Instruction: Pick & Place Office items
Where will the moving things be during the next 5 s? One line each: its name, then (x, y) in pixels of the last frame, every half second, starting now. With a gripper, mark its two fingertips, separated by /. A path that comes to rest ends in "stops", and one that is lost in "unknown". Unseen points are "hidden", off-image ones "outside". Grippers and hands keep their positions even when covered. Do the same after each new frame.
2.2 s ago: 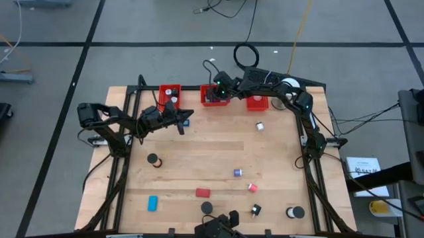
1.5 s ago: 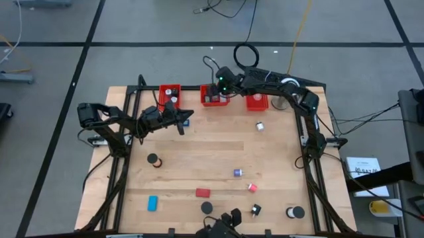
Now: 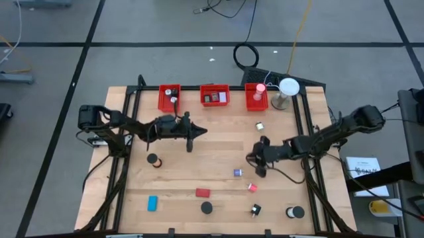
small purple thread spool: (238, 173) (238, 173) (238, 173) (237, 164) hidden hidden hidden hidden hidden hidden hidden
robot's left gripper: (207, 131)/(207, 131) (208, 135)/(208, 135) (207, 135)/(207, 136) (206, 132)/(206, 132) (197, 127)/(197, 128) stops
robot's right gripper: (247, 161)/(247, 159) (243, 178)/(243, 169) (242, 176)/(241, 172) (240, 166)/(240, 164) (240, 147)/(241, 146) (237, 148)/(237, 146) (229, 149)/(230, 142) (225, 153)/(230, 145) (222, 151)/(230, 146) (228, 151)/(234, 146) (231, 150)/(232, 149)

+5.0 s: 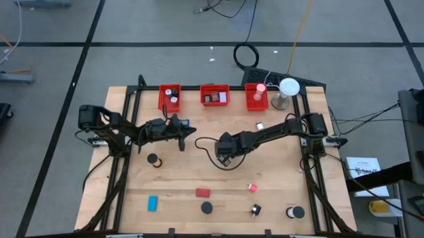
robot's right gripper: (231, 150)/(232, 149) (247, 156)/(248, 155) (260, 164)/(261, 163) (258, 167)/(260, 166) (260, 169)/(261, 167) (255, 169)/(258, 167) (254, 163)/(259, 157) (253, 173)/(255, 164) (252, 174)/(254, 167) (229, 160)/(230, 155) (209, 151)/(209, 146)

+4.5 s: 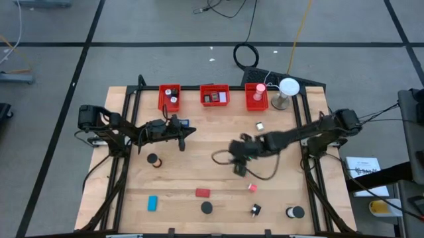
robot's left gripper: (196, 129)/(197, 130) (196, 129)/(196, 129) (196, 129)/(196, 129) (196, 129)/(196, 130) (201, 128)/(201, 129) (203, 137)/(204, 143) (211, 140)/(210, 152) (210, 144)/(209, 152) (208, 140)/(208, 146) (171, 105)/(175, 108) (165, 96)/(169, 98)
robot's right gripper: (229, 160)/(230, 155) (209, 151)/(209, 146) (205, 153)/(206, 144) (220, 143)/(221, 137) (235, 128)/(235, 128) (240, 126)/(240, 126) stops

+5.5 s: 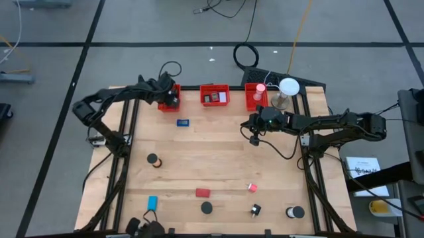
robot's left gripper: (165, 98)/(170, 100) (165, 98)/(171, 100) (166, 93)/(172, 96) (173, 94)/(176, 96) (187, 117)/(187, 118) (185, 119)/(187, 126) (186, 118)/(187, 127) (183, 122)/(185, 128) (190, 119)/(193, 122) (200, 113)/(204, 115) (201, 93)/(206, 94)

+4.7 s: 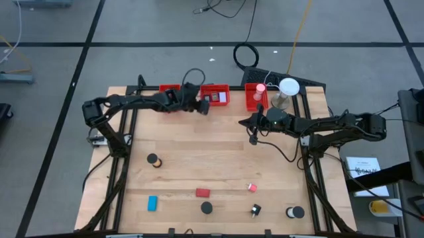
robot's left gripper: (202, 103)/(206, 104) (200, 91)/(204, 91) (206, 91)/(210, 90) (206, 93)/(210, 92) (204, 93)/(210, 93) (201, 91)/(206, 93) (204, 112)/(205, 113) (200, 119)/(200, 120) stops
robot's right gripper: (238, 122)/(238, 122) (238, 122)/(238, 122) (237, 121)/(237, 121) (237, 121)/(237, 121) (237, 121)/(237, 121) (237, 121)/(237, 121) (237, 122)/(237, 121) (238, 125)/(238, 125) (247, 142)/(247, 142) (261, 164)/(261, 164) (284, 193)/(289, 192)

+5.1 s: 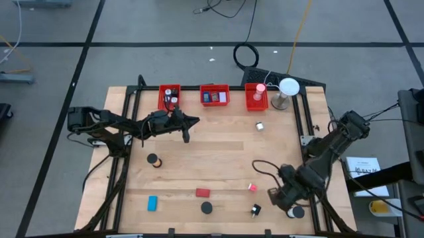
black spool of white thread: (295, 212) hidden hidden hidden hidden (270, 153) hidden (250, 134) hidden hidden hidden
robot's right gripper: (289, 199)/(296, 197) (293, 213)/(308, 210) (292, 215)/(307, 211) (294, 216)/(305, 212) (284, 200)/(293, 196) (271, 161)/(277, 155) (257, 135)/(260, 127) (249, 133)/(252, 124) (250, 128)/(258, 117) (248, 133)/(256, 123) (247, 134)/(249, 122)

